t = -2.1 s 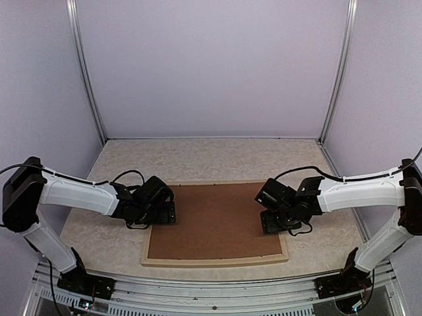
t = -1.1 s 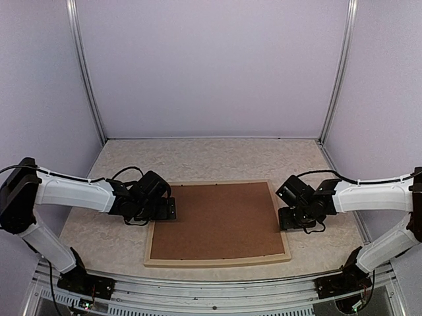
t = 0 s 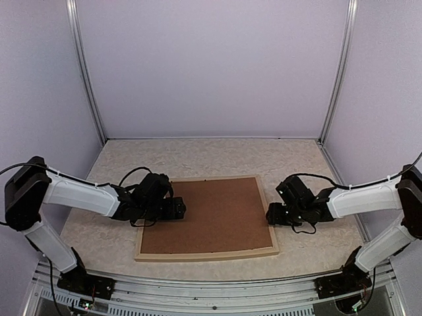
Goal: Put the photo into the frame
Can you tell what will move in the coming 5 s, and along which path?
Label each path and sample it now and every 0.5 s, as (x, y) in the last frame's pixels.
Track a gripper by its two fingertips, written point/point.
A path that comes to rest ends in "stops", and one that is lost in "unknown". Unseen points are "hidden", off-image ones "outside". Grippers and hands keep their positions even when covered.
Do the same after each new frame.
wooden picture frame: (205, 216) (205, 216) (204, 216) (203, 215) (202, 214) (202, 214) (203, 215) (212, 218) stops
brown backing board: (205, 215) (205, 215) (204, 215) (203, 214) (202, 212) (202, 212) (203, 213) (212, 217) stops
robot's left gripper: (164, 211)/(185, 209) (141, 203)/(167, 200) (140, 211)/(163, 209) (142, 211)/(160, 208) (141, 211)/(160, 208) (141, 210)/(159, 208) (140, 211)/(160, 209) (149, 214)/(170, 213) (150, 215)/(175, 214) stops
robot's right gripper: (266, 217)/(281, 218) (266, 217)/(281, 218) (265, 217)/(280, 217) (261, 215)/(276, 215) (259, 213)/(274, 211) (259, 214)/(273, 210) (230, 220)/(244, 216) (225, 227)/(241, 222) (274, 222)/(294, 223) (275, 222)/(288, 224) (275, 221)/(281, 222)

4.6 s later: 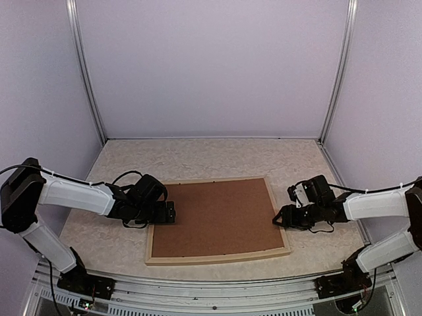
robot's left gripper: (151, 215)/(174, 214) (151, 217)/(174, 216) (150, 216)/(172, 215) (149, 216)/(174, 215) (147, 208)/(172, 205) (148, 209)/(171, 207) (150, 211)/(172, 209) (153, 215)/(175, 214) stops
robot's right gripper: (274, 221)/(285, 223) (274, 221)/(281, 222) (268, 218)/(278, 219) (267, 220)/(283, 222) (270, 213)/(285, 213) (266, 218)/(279, 218) (266, 218)/(277, 218) (269, 218)/(276, 218) (276, 214)/(283, 215) (264, 216)/(281, 217) (268, 216)/(275, 217)

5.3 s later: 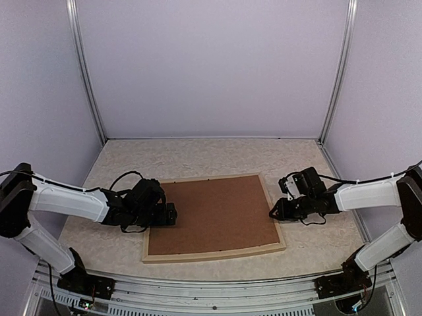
wooden picture frame: (211, 216) (211, 216) (211, 216) (211, 216) (210, 216) (208, 216) (206, 216) (204, 215) (202, 215) (195, 214) (192, 213)
brown backing board: (211, 215) (211, 215) (211, 215) (211, 215) (210, 215) (208, 215) (206, 215) (205, 213) (203, 210) (196, 205) (193, 203)
white photo sheet: hidden hidden hidden hidden hidden hidden hidden (204, 215) (202, 214) (195, 213) (192, 213)
robot's left gripper: (153, 216)/(176, 214) (153, 218)/(178, 217) (153, 220)/(180, 221) (154, 220)/(180, 222) (153, 219)/(180, 219) (135, 221)/(160, 219) (142, 222)/(165, 220) (141, 222)/(165, 219) (139, 220)/(163, 216) (135, 211)/(159, 206) (129, 203)/(153, 197)
robot's right gripper: (271, 214)/(276, 215) (268, 210)/(282, 210) (264, 216)/(275, 215) (262, 219)/(272, 219) (261, 218)/(271, 220) (260, 218)/(270, 220) (258, 219)/(267, 221) (259, 215)/(266, 217) (257, 208)/(265, 210) (249, 200)/(255, 202) (246, 198)/(252, 200)

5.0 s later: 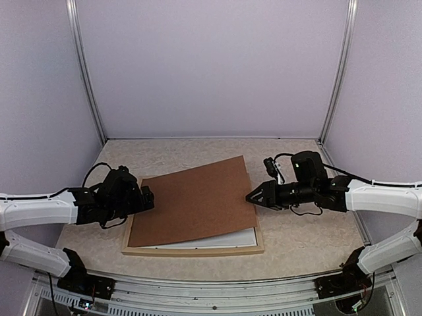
brown backing board: (193, 203) (191, 203) (189, 203) (188, 202) (187, 202) (186, 201) (185, 201) (185, 201) (185, 200) (190, 196) (193, 195)
robot's left gripper: (129, 203)/(153, 196) (140, 196)/(166, 197) (161, 204)/(185, 220) (182, 220)/(202, 247) (182, 216)/(203, 241) (181, 218)/(197, 236) (180, 219)/(193, 232) (179, 219)/(193, 232) (179, 220)/(194, 232) (176, 224)/(199, 247) (154, 189)/(180, 197)
robot's right gripper: (246, 198)/(252, 201) (244, 199)/(250, 201) (240, 199)/(247, 201) (239, 199)/(246, 201) (237, 198)/(244, 201) (236, 199)/(243, 201) (233, 195)/(243, 198) (232, 197)/(243, 202) (229, 190)/(232, 193) (236, 184)/(236, 184) (239, 185)/(239, 185)

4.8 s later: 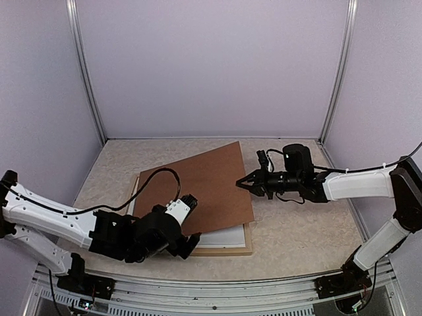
brown backing board: (193, 194) (194, 196) (195, 195) (195, 192) (194, 192) (195, 192) (194, 192) (186, 194) (178, 196) stops
robot's left gripper: (174, 213)/(199, 234) (133, 190)/(156, 186) (126, 206)/(146, 198) (131, 208)/(148, 196) (139, 202)/(150, 192) (141, 197)/(145, 191) (141, 192)/(142, 190) (139, 182)/(139, 182) (126, 183)/(126, 183) stops
robot's right gripper: (238, 183)/(238, 183) (240, 186)/(240, 186) (242, 185)/(242, 185) (244, 183)/(244, 183) (244, 182)/(244, 182) (249, 184)/(249, 184) (247, 193)/(248, 194) (245, 200)/(247, 205) (249, 198)/(253, 204) (250, 202)/(255, 207) (249, 204)/(255, 208)

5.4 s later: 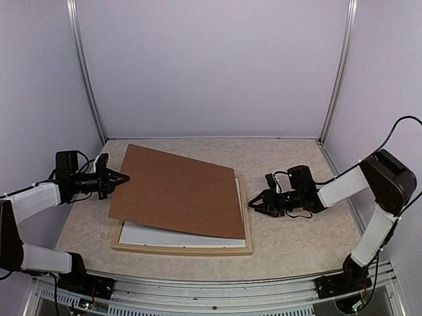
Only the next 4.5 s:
brown backing board: (179, 193) (179, 197) (178, 198) (179, 198) (181, 198) (182, 198) (184, 201) (185, 204) (187, 208) (188, 211)
robot's left gripper: (128, 178)/(128, 178) (128, 182)/(128, 182) (129, 181)/(129, 181) (129, 180)/(129, 180) (131, 179)/(131, 179) (134, 181)/(134, 181) (137, 184)/(137, 184) (136, 197)/(140, 191) (129, 205)/(141, 194) (124, 200)/(140, 191)

